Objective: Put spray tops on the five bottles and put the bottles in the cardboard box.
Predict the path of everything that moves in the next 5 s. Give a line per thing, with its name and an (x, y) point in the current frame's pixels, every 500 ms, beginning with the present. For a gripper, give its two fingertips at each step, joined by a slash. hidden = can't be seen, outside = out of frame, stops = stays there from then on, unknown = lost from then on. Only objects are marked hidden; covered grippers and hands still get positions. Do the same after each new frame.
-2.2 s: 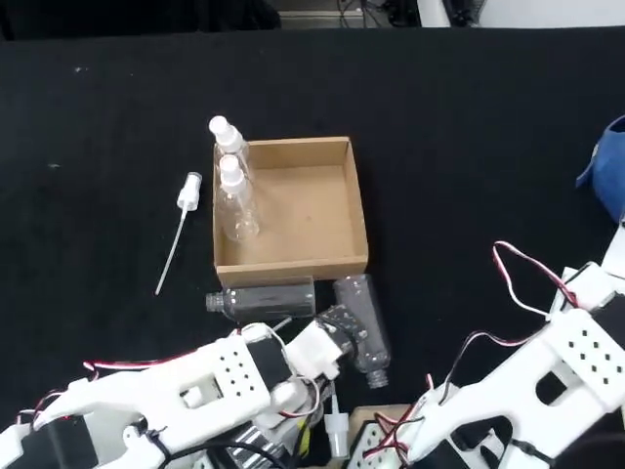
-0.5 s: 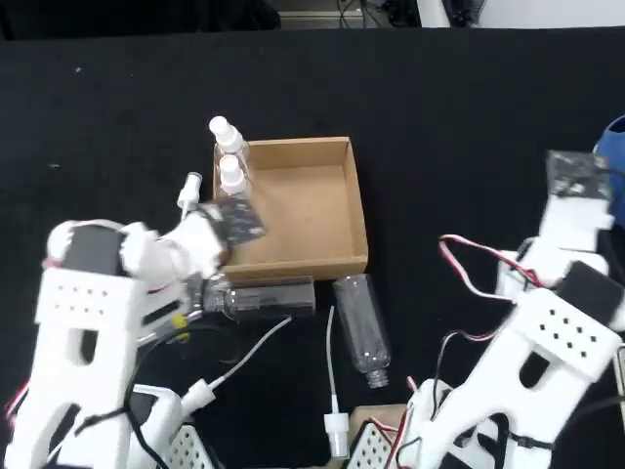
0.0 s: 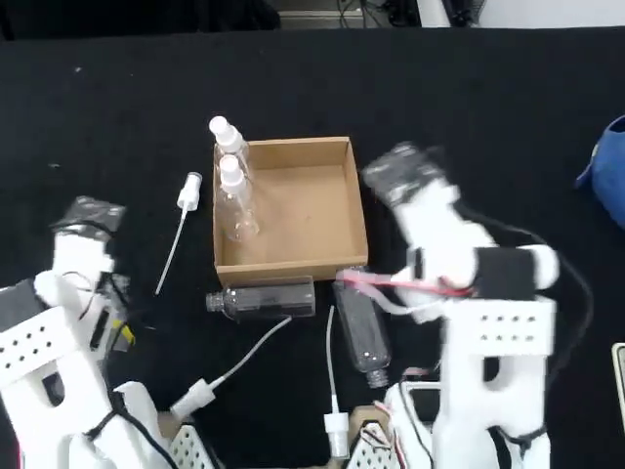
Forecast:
clear plastic bottle: (103, 317) (34, 327) hidden hidden hidden hidden hidden hidden hidden hidden hidden
left gripper: (88, 322)/(130, 342) (24, 344)/(68, 318) outside outside outside outside outside outside outside outside outside
right gripper: (415, 283)/(447, 274) (293, 354)/(305, 327) (252, 391)/(259, 361) (234, 405)/(241, 373) (224, 409)/(229, 377) (218, 411)/(219, 378) (214, 409)/(210, 378) (211, 402)/(203, 376) stops

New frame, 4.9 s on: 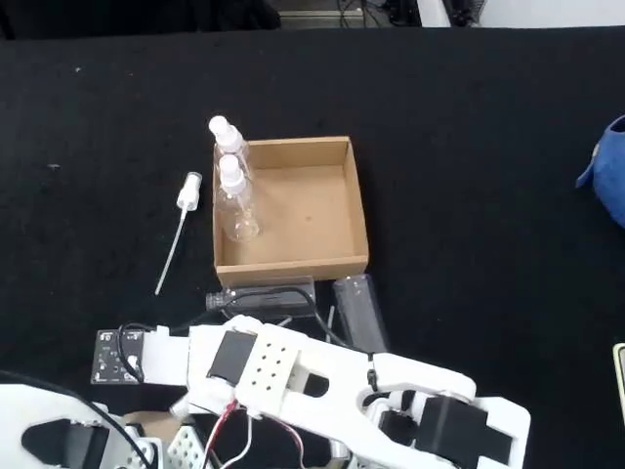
white spray top with tube: (223, 374) (223, 374) (223, 374) (223, 374) (223, 374) (223, 374) (223, 374) (226, 372) (228, 370) (244, 347) hidden
right gripper: (211, 402)/(203, 376) (211, 402)/(203, 376) (211, 402)/(203, 376) (211, 402)/(203, 376) (211, 402)/(203, 376) (211, 404)/(201, 380) (212, 402)/(201, 381) (213, 399)/(203, 380) (215, 394)/(206, 373) (234, 369)/(232, 347) (251, 357)/(254, 334)

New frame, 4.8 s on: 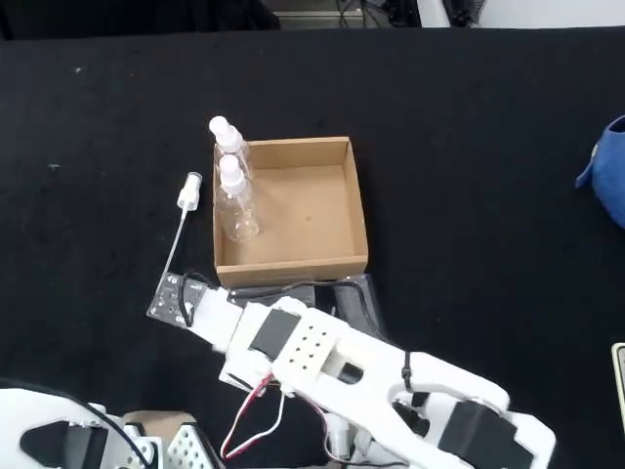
clear plastic bottle: hidden hidden hidden hidden (49, 303) (196, 244) (233, 247) (246, 240) (249, 235) stops
white spray top with tube: hidden hidden hidden hidden (399, 197) (458, 140) (469, 117) (407, 83) (353, 80) (303, 90) (268, 101)
left gripper: outside outside outside outside (19, 278)/(75, 267) (178, 227)/(234, 235) (218, 213)/(275, 246) (224, 207)/(282, 231) (227, 202)/(284, 223) stops
right gripper: (252, 362)/(254, 339) (249, 350)/(254, 327) (239, 344)/(245, 320) (296, 251)/(321, 236) (377, 172)/(419, 168) (444, 106)/(489, 114) (463, 79)/(510, 101) (390, 50)/(441, 61) (336, 48)/(387, 53) (286, 61)/(335, 59) (247, 76)/(295, 64)

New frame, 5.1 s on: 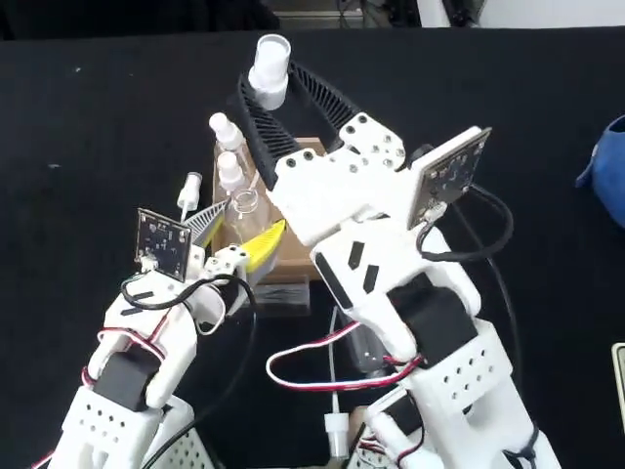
clear plastic bottle: (250, 233) (250, 233) (250, 233) (250, 234) (248, 232) (233, 217) (231, 216) (235, 215) (237, 216) (234, 220) (229, 227)
white spray top with tube: (265, 101) (254, 110) (247, 140) (241, 184) (240, 191) (224, 187) (221, 186) (228, 179) (230, 181) (226, 186) (220, 194)
left gripper: (228, 200)/(285, 220) (228, 200)/(285, 220) (228, 200)/(285, 220) (228, 202)/(285, 222) (226, 198)/(284, 215) (209, 189)/(268, 197) (206, 188)/(266, 196) (212, 189)/(268, 200) (214, 189)/(270, 200) (211, 192)/(265, 202) (206, 200)/(257, 211)
right gripper: (242, 76)/(290, 63) (229, 86)/(275, 73) (226, 123)/(264, 107) (219, 154)/(244, 134) (375, 174)/(404, 162) (367, 221)/(391, 217) stops

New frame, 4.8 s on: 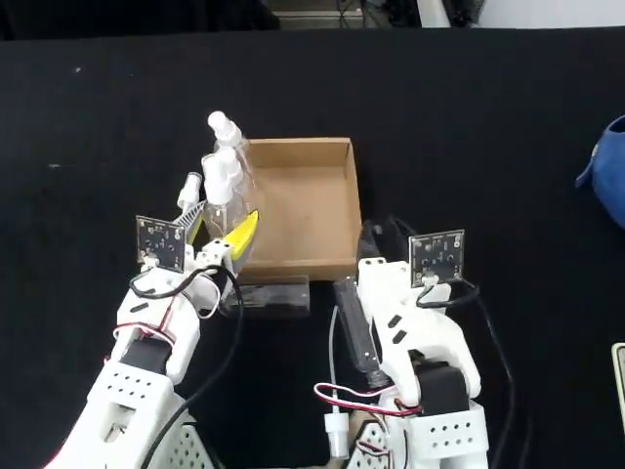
clear plastic bottle: (228, 227) (230, 228) (230, 228) (228, 230) (228, 234) (228, 234) (228, 238) (228, 240) stops
white spray top with tube: (220, 193) (222, 195) (222, 195) (221, 197) (221, 200) (221, 200) (219, 204) (219, 207) (219, 209) (219, 210) (221, 214)
left gripper: (206, 200)/(257, 211) (207, 200)/(257, 212) (206, 201)/(257, 212) (205, 204)/(256, 214) (206, 208)/(256, 219) (206, 208)/(256, 219) (205, 213)/(255, 224) (205, 216)/(254, 227) (205, 218)/(254, 229) (205, 218)/(256, 229) (206, 219)/(264, 232)

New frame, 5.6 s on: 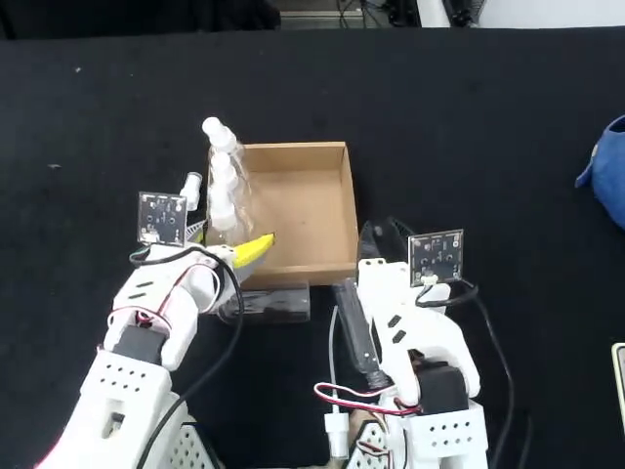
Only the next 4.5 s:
clear plastic bottle: (363, 328) (363, 328) (363, 328) (363, 328) (363, 328) (363, 328) (363, 328) (365, 331) (373, 341) (382, 348)
left gripper: (206, 221)/(273, 234) (201, 229)/(270, 250) (185, 244)/(255, 265) (148, 264)/(219, 273) (106, 278)/(172, 271) (89, 283)/(153, 269) stops
right gripper: (367, 221)/(391, 217) (367, 221)/(391, 217) (367, 221)/(391, 217) (369, 220)/(393, 215) (373, 219)/(397, 212) (365, 248)/(395, 237) (349, 297)/(389, 281) (342, 329)/(384, 312) (351, 337)/(389, 322) (359, 344)/(396, 329)

